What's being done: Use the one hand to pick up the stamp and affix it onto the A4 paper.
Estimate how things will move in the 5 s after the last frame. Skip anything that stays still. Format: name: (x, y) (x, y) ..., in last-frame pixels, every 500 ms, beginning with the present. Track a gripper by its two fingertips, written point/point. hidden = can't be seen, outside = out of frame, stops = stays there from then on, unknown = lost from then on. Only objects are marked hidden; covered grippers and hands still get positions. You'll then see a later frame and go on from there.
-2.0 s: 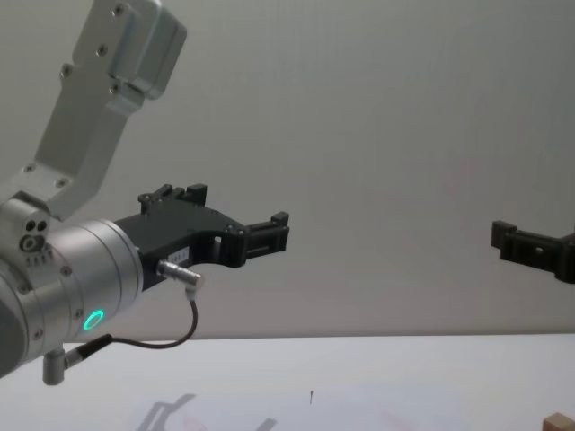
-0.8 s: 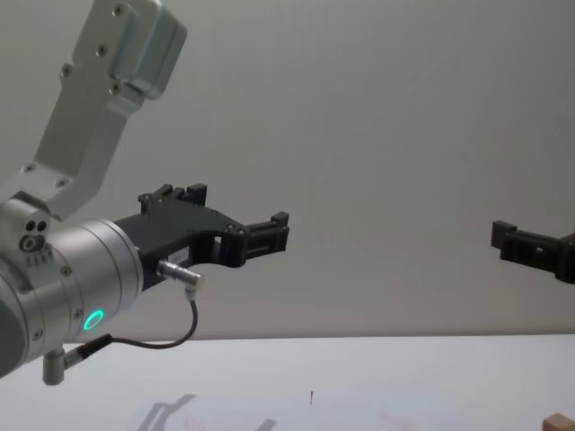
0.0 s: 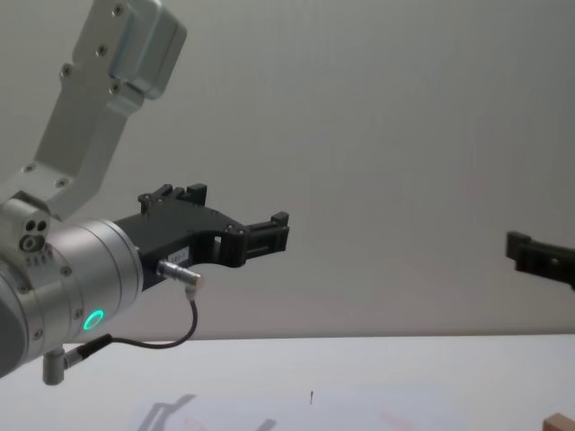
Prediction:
wooden stamp: (562, 427) (562, 427) (562, 427) (562, 427) (562, 427) (562, 427) (558, 426) (533, 397) (457, 349) (374, 363) (335, 414)
right gripper: (512, 244)/(573, 224) (543, 329)/(573, 304) (567, 397)/(573, 368) outside outside outside outside (509, 393)/(537, 382) (442, 354)/(470, 342) (360, 369)/(387, 356) (323, 420)/(350, 413)

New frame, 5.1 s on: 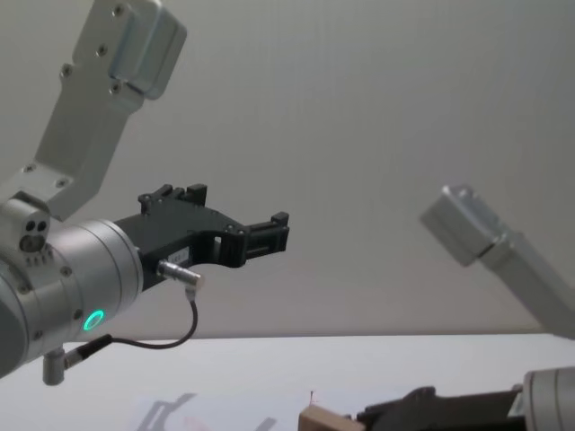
wooden stamp: (329, 426) hidden hidden hidden (388, 379) (438, 346) hidden hidden hidden (572, 414) hidden
white A4 paper: (298, 414) (298, 414) (296, 419) (302, 415) (311, 409) stops
right gripper: (318, 429)/(345, 427) (296, 429)/(323, 429) (292, 429)/(318, 429) (312, 423)/(338, 417) (374, 387)/(401, 375) (424, 353)/(451, 341) outside outside outside outside (556, 429)/(573, 410)

